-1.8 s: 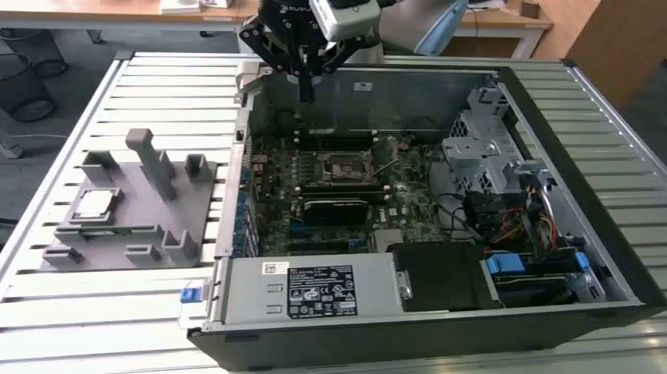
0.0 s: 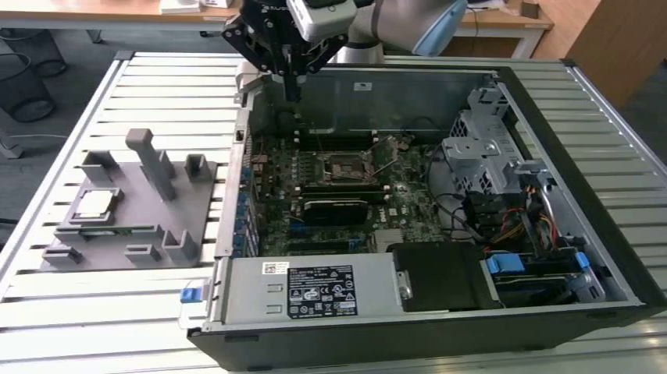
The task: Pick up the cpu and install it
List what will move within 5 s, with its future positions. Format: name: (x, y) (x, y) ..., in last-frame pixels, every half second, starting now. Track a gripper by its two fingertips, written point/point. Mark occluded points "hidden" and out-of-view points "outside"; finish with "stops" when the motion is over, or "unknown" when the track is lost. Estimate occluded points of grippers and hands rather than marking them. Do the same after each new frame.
gripper: (293, 105)/(292, 104) (287, 105)/(287, 105) (283, 105)/(283, 105) (276, 106)/(276, 106) (269, 106)/(269, 106) (263, 107)/(262, 107) (257, 108)/(256, 108) (250, 108)/(250, 108) (244, 109)/(243, 109) (237, 110)/(237, 110) (231, 110)/(230, 110)

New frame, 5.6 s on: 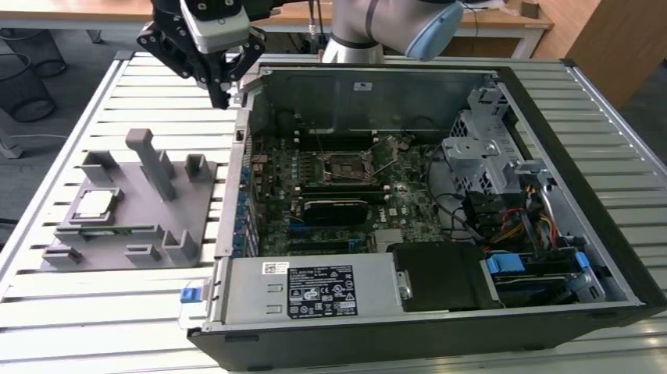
gripper: (223, 111)/(222, 111) (215, 112)/(215, 112) (207, 112)/(207, 112) (201, 112)/(201, 112) (199, 114)/(198, 114) (197, 117)/(196, 116) (194, 119)/(194, 119) (186, 120)/(185, 120) (176, 120)/(175, 120) (169, 121)/(169, 120) (164, 121)/(164, 121)

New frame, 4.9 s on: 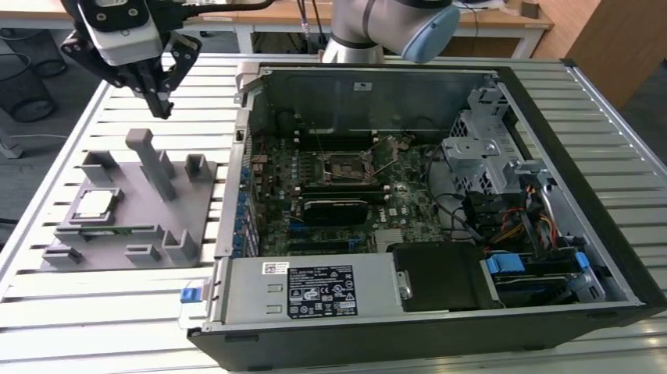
gripper: (165, 121)/(165, 121) (160, 121)/(159, 121) (154, 122)/(153, 122) (147, 123)/(147, 123) (140, 123)/(140, 123) (133, 124)/(133, 124) (125, 125)/(125, 125) (114, 125)/(113, 125) (102, 126)/(101, 126) (93, 126)/(93, 126) (87, 127)/(87, 126)

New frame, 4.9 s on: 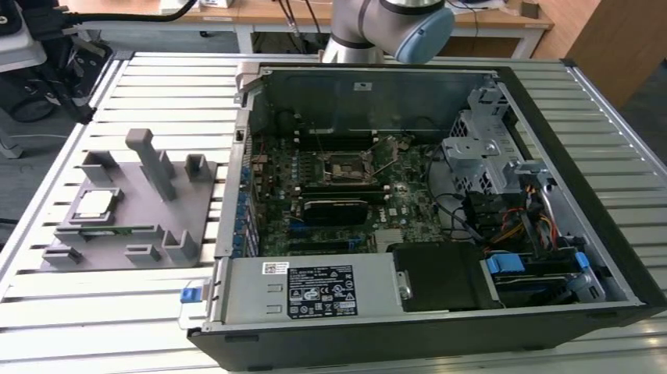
gripper: (88, 126)/(88, 126) (82, 127)/(81, 127) (74, 127)/(74, 127) (66, 128)/(66, 128) (62, 128)/(61, 128) (58, 128)/(57, 128) (53, 129)/(53, 129) (48, 129)/(47, 129) (44, 130)/(43, 130) (40, 131)/(39, 131) (35, 133)/(34, 133)

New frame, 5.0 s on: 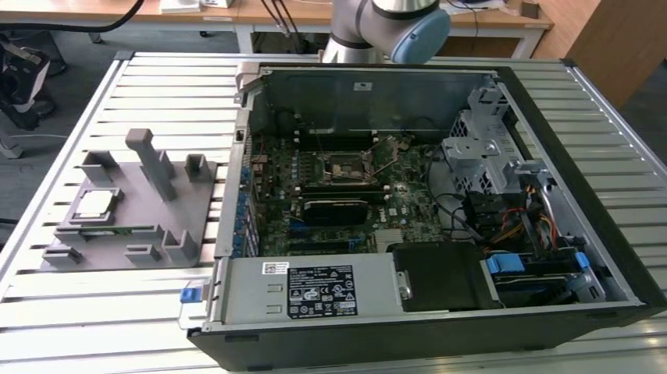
gripper: (35, 133)/(34, 133) (36, 137)/(36, 137) (45, 142)/(35, 141) (57, 147)/(30, 146) (67, 150)/(25, 150) (72, 151)/(26, 152) (75, 155)/(29, 156) (77, 158)/(32, 159) (79, 161)/(35, 162) (82, 165)/(37, 166) (85, 169)/(41, 170)

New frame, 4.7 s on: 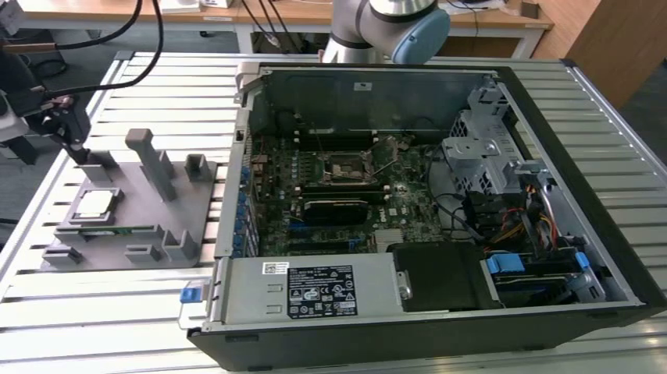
gripper: (83, 166)/(39, 167) (86, 171)/(43, 172) (89, 175)/(47, 176) (92, 179)/(50, 180) (94, 181)/(52, 183) (94, 183)/(52, 184) (93, 185)/(52, 186) (96, 187)/(50, 188) (101, 190)/(51, 191) (104, 194)/(55, 195) (106, 197)/(58, 199)

